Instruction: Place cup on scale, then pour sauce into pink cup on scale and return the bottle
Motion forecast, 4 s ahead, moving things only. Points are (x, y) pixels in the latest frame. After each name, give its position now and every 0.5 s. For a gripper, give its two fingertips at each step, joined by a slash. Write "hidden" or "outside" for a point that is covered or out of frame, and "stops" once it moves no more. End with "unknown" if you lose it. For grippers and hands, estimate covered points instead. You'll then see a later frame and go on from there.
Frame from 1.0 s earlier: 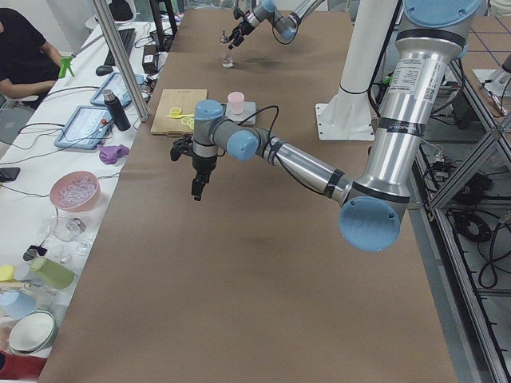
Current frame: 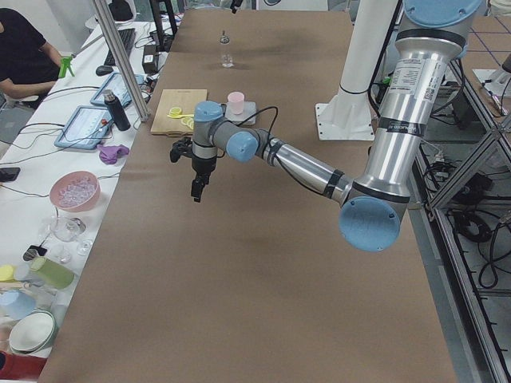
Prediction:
robot's left gripper: (198, 201)/(206, 185) (198, 200)/(206, 184) (199, 211)/(208, 192) (201, 252)/(213, 228) (218, 293)/(229, 264) (218, 290)/(227, 260) (214, 281)/(224, 252) stops
robot's right gripper: (234, 14)/(232, 10) (235, 7)/(234, 0) (234, 5)/outside (244, 8)/outside (247, 11)/(249, 3) (248, 12)/(250, 5) (250, 9)/(252, 2) stops

